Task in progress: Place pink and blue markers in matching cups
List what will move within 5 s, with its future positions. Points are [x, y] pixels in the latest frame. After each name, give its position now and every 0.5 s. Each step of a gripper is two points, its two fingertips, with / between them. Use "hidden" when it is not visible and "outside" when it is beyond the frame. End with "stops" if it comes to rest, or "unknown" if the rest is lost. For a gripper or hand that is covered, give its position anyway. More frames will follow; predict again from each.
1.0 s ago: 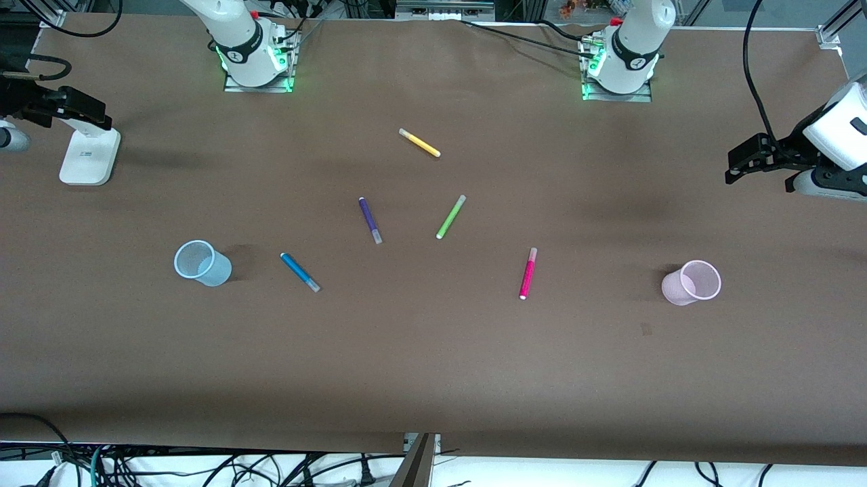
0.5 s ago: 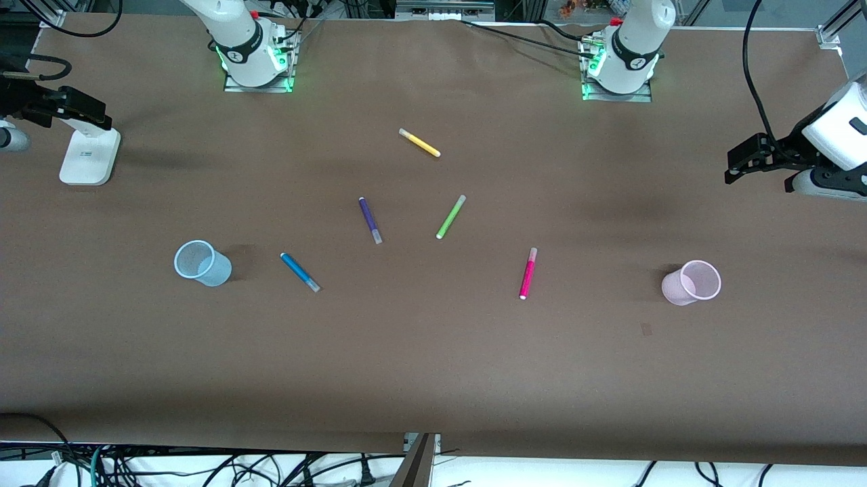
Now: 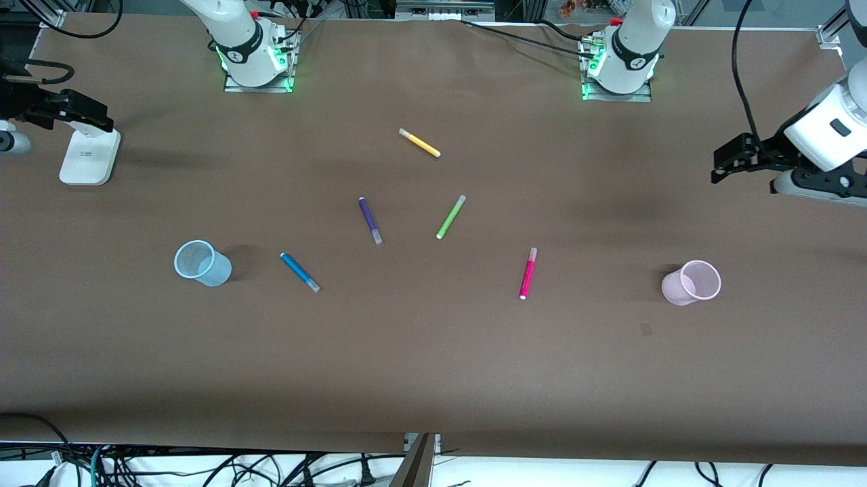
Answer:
pink marker: [528, 273] [528, 273] [528, 273] [528, 273] [528, 273] [530, 273] [550, 268] [608, 252] hidden hidden hidden
blue marker: [299, 272] [299, 272] [299, 272] [299, 272] [299, 272] [299, 272] [299, 272] [299, 272] [294, 271] [260, 268] [225, 264]
robot's left gripper: [715, 178]/[769, 187] [617, 213]/[662, 230] [542, 252]/[580, 265] [521, 256]/[555, 269] [517, 257]/[550, 268] [524, 260]/[538, 264] [547, 254]/[554, 256] [627, 224]/[634, 227] [714, 229]/[721, 234] [753, 250]/[759, 256] [738, 263]/[743, 270]
robot's right gripper: [54, 124]/[108, 127] [71, 139]/[123, 141] [112, 181]/[160, 179] [190, 230]/[233, 220] [245, 272]/[281, 253] [279, 286]/[310, 264] [288, 291]/[317, 269] [296, 291]/[319, 273] [303, 287]/[308, 283] [267, 282]/[272, 277] [231, 280]/[235, 273]

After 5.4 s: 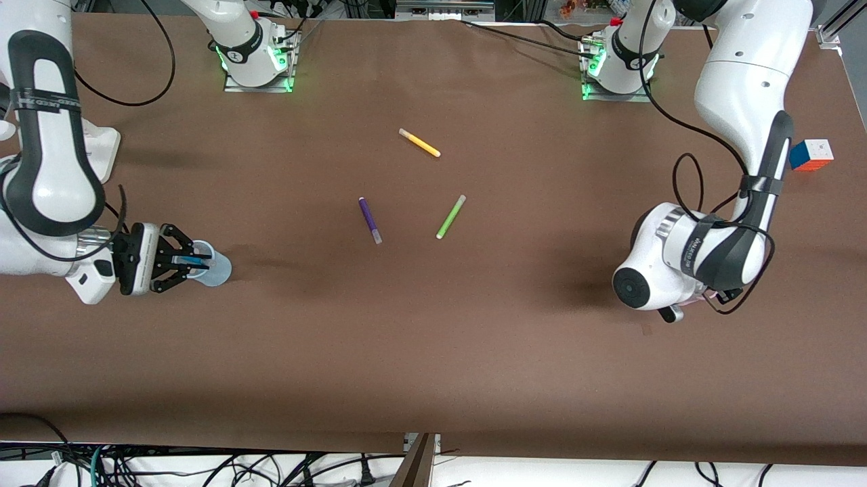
robot's left gripper: [720, 253]/[739, 277] [701, 245]/[742, 275] [664, 227]/[716, 242] [698, 209]/[754, 216] [695, 190]/[749, 193] [701, 186]/[756, 188] [714, 185]/[768, 188] stops
robot's right gripper: [207, 266]/[208, 258] [217, 257]/[216, 250] [209, 252]/[209, 245] [207, 259]/[207, 239] [187, 277]/[191, 235] [157, 268]/[166, 229] [136, 252]/[162, 222] [114, 206]/[160, 195] [112, 150]/[163, 152] [90, 117]/[144, 120] [87, 120]/[142, 122]

